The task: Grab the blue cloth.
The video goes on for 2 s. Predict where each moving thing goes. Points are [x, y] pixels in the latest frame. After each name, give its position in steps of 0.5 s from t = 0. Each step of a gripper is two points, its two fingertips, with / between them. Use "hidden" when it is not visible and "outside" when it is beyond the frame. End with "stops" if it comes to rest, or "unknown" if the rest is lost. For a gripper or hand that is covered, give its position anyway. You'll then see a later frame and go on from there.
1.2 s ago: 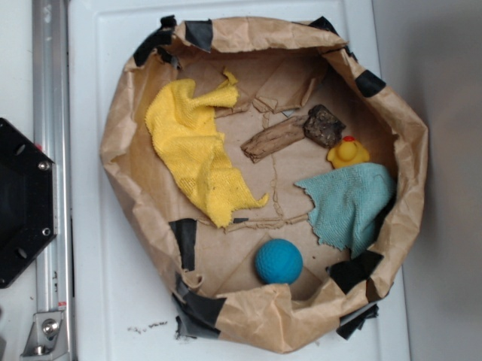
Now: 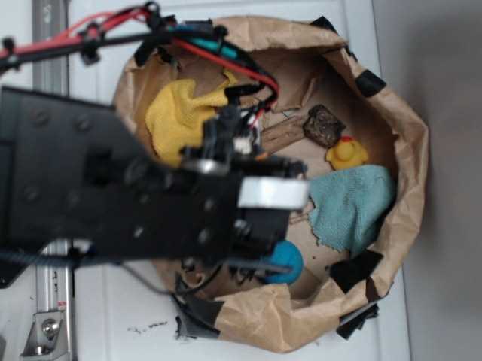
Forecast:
blue dimpled ball: [279, 262] [279, 262] [280, 262] [294, 254] [293, 240]
black robot gripper: [255, 162]/[249, 233] [318, 129]/[315, 198] [343, 171]/[337, 235] [349, 193]/[344, 220] [334, 174]/[332, 191]

